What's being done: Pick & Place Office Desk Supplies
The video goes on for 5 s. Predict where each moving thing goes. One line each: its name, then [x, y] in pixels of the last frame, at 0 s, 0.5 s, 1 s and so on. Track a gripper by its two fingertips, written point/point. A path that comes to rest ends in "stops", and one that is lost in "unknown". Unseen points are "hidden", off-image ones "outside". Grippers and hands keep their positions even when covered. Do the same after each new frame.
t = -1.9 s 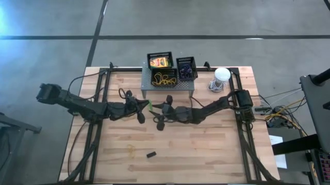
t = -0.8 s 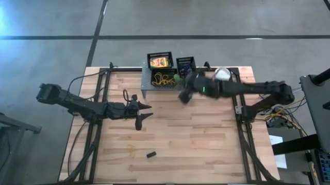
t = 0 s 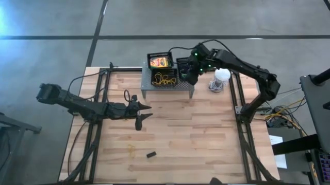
small black eraser: [151, 155] [151, 155] [151, 155] [151, 155] [151, 155] [151, 154] [154, 149] [159, 123] [164, 97] [168, 77] hidden
robot's left gripper: [151, 108]/[153, 114] [151, 108]/[153, 114] [151, 108]/[153, 114] [151, 108]/[153, 114] [149, 119]/[150, 125] [145, 123]/[146, 129] [144, 122]/[146, 128] [142, 112]/[145, 118] [143, 94]/[147, 99] [146, 89]/[149, 93] [148, 96]/[150, 101]
robot's right gripper: [187, 76]/[189, 74] [183, 79]/[185, 75] [168, 123]/[168, 118] [158, 146]/[154, 140] [155, 156]/[148, 149] [153, 160]/[149, 154] [155, 151]/[155, 150] [163, 124]/[163, 124] [171, 79]/[172, 78] [168, 79]/[169, 78] [168, 75]/[170, 72]

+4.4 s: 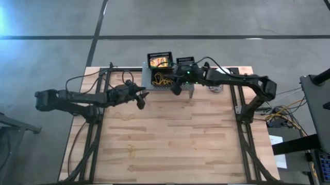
robot's left gripper: [146, 88]/[149, 93] [147, 94]/[150, 99] [139, 90]/[142, 95] [137, 89]/[140, 95] [125, 115]/[128, 120] [124, 114]/[126, 119] [127, 117]/[129, 120] [144, 118]/[144, 118] [145, 113]/[145, 114] [139, 117]/[139, 122] [137, 117]/[137, 124]
robot's right gripper: [169, 78]/[170, 78] [168, 73]/[170, 70] [168, 87]/[168, 85] [169, 94]/[170, 92] [173, 98]/[173, 96] stops

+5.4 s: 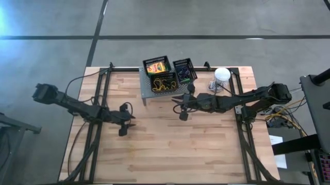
yellow rubber band: hidden hidden hidden [170, 94] [170, 87] [166, 80] [162, 80] [161, 80] [160, 81] [159, 81] [156, 81]
robot's left gripper: [136, 119]/[136, 125] [138, 122]/[138, 125] [145, 123]/[145, 123] [164, 109]/[164, 109] [173, 79]/[173, 79] [161, 74]/[161, 74] [162, 77]/[163, 80] [159, 85]/[160, 90] [146, 94]/[147, 97] [139, 93]/[141, 97] [140, 95]/[142, 99]
robot's right gripper: [172, 99]/[172, 98] [172, 99]/[172, 98] [172, 99]/[172, 98] [172, 99]/[172, 98] [184, 91]/[185, 89] [186, 95]/[187, 94] [186, 95]/[186, 94] [185, 97]/[186, 96] [197, 73]/[198, 72] [191, 71]/[192, 70] [192, 68]/[192, 67]

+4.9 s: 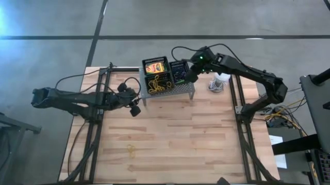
yellow rubber band: [131, 151] [131, 151] [131, 151] [131, 151] [131, 151] [131, 151] [133, 146] [145, 134] [157, 101] [161, 86] [160, 82]
robot's left gripper: [140, 94]/[142, 98] [142, 119]/[141, 123] [133, 138]/[132, 142] [126, 141]/[126, 145] [127, 142]/[127, 146] [134, 143]/[133, 147] [136, 143]/[136, 143] [145, 133]/[145, 133] [158, 102]/[158, 102] [163, 69]/[163, 70] [160, 76]/[160, 77]
robot's right gripper: [190, 69]/[191, 68] [181, 92]/[182, 91] [174, 117]/[174, 115] [165, 131]/[165, 129] [165, 131]/[165, 130] [165, 131]/[165, 130] [165, 131]/[165, 130] [165, 130]/[165, 129] [173, 121]/[173, 119] [180, 114]/[180, 112] [179, 114]/[179, 113]

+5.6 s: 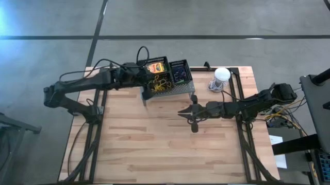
robot's left gripper: [157, 75]/[159, 81] [152, 89]/[154, 94] [154, 99]/[156, 103] [155, 99]/[156, 103] [155, 98]/[156, 103] [153, 98]/[154, 103] [132, 104]/[131, 109] [129, 115]/[128, 120] [129, 114]/[128, 119] [130, 113]/[130, 113] [130, 110]/[130, 110]
robot's right gripper: [178, 114]/[178, 113] [189, 116]/[189, 115] [204, 110]/[204, 109] [208, 113]/[208, 113] [207, 115]/[207, 115] stops

